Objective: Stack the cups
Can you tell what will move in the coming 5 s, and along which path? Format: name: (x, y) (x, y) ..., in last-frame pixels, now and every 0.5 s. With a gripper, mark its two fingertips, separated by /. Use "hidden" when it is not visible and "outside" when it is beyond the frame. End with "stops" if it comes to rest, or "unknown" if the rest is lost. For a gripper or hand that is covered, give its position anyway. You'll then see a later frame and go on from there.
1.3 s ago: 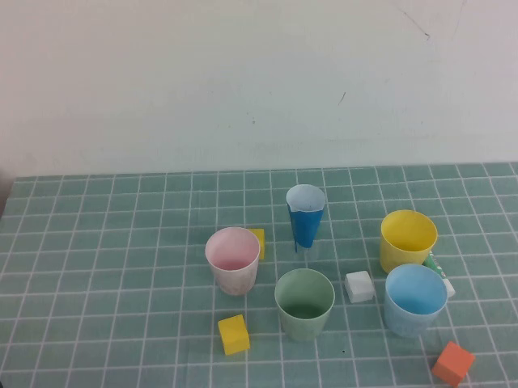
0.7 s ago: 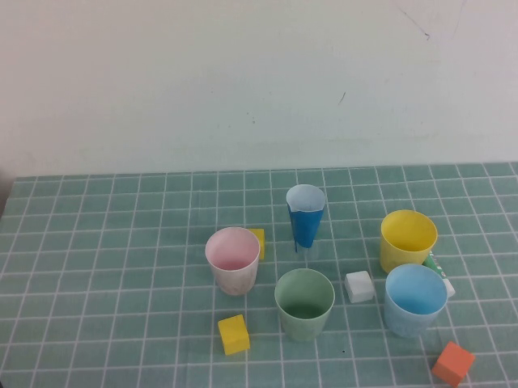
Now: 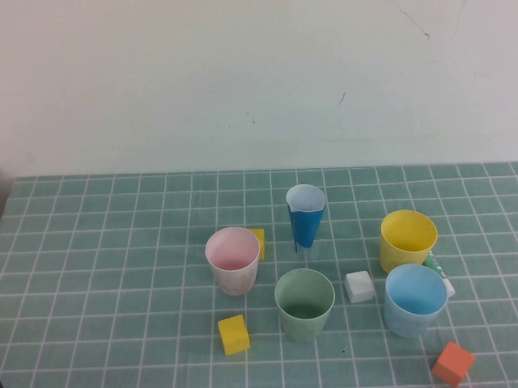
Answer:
pink cup: (233, 260) (233, 260) (233, 260) (233, 260) (233, 260) (233, 260) (233, 260) (233, 260) (234, 258) (241, 257) (273, 276)
robot's left gripper: outside outside outside outside outside (67, 253)/(67, 253) (204, 238)/(204, 238) (186, 232)/(218, 245) (203, 254)/(215, 259) (221, 224)/(222, 224) (287, 257)/(288, 257)

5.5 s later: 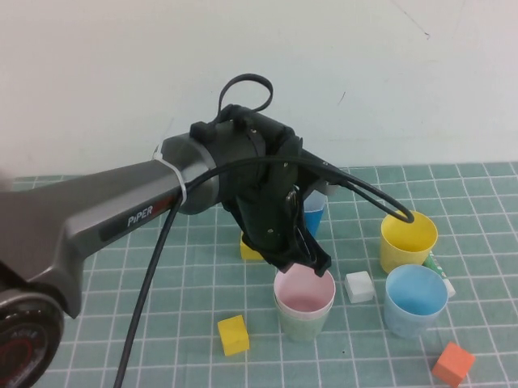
yellow cup: (408, 242) (408, 242) (408, 242) (408, 242) (413, 233) (433, 203) (432, 234) (431, 265) (422, 283) (417, 286) (379, 265)
light blue cup: (415, 300) (415, 300) (415, 300) (415, 300) (415, 300) (415, 300) (415, 300) (415, 300) (415, 300) (413, 297) (374, 278)
robot's left gripper: (278, 260)/(288, 267) (243, 139)/(247, 141) (72, 78)/(73, 78) (77, 279)/(77, 279) (88, 294)/(89, 294) (94, 285)/(94, 285) (97, 268)/(98, 268) (98, 264)/(98, 265) stops
robot's right gripper: outside outside (470, 267)/(470, 267) (419, 220)/(435, 205) (414, 234)/(420, 229) (458, 168)/(459, 167) (456, 246)/(457, 245) (447, 248)/(448, 248) (433, 255)/(450, 239) (423, 287)/(437, 276) (411, 236)/(412, 234)

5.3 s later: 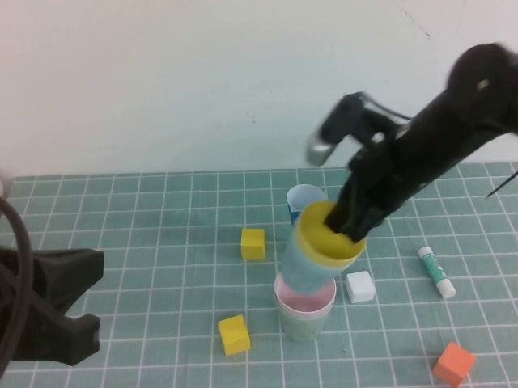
yellow cup: (325, 238) (311, 262) (299, 277) (304, 280) stops
light blue cup: (319, 254) (308, 275) (300, 287) (303, 289) stops
robot's left gripper: (96, 262)/(96, 262) (94, 282)/(94, 282) (90, 269)/(91, 269) outside (36, 335)/(37, 335) (50, 349)/(51, 349) (51, 349)/(51, 349) (48, 371)/(48, 371) outside outside outside
robot's right gripper: (332, 225)/(333, 223) (318, 245)/(319, 243) (313, 244)/(322, 227) (444, 108)/(445, 108) outside outside stops

